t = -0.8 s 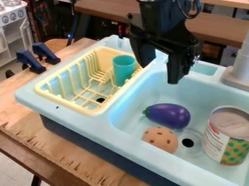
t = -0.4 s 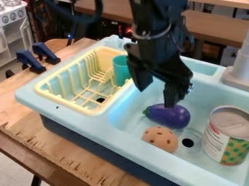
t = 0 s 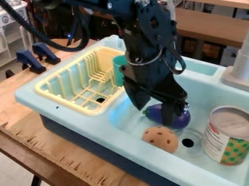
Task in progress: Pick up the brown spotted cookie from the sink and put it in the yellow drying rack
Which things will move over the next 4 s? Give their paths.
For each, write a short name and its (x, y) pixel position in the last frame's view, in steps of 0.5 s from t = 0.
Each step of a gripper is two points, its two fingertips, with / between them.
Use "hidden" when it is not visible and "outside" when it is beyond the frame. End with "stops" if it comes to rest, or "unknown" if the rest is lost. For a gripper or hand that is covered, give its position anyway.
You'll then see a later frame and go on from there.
brown spotted cookie: (160, 141) (160, 141) (161, 135) (163, 128) (165, 121) (117, 86) (91, 77) (83, 85) (89, 94)
black robot gripper: (140, 109)/(167, 125) (144, 132)/(172, 145) (145, 130)/(174, 143) (146, 122)/(174, 136) (147, 115)/(175, 129) (100, 80)/(126, 91) (74, 74)/(99, 82) (69, 83)/(92, 88) (78, 91)/(101, 95)

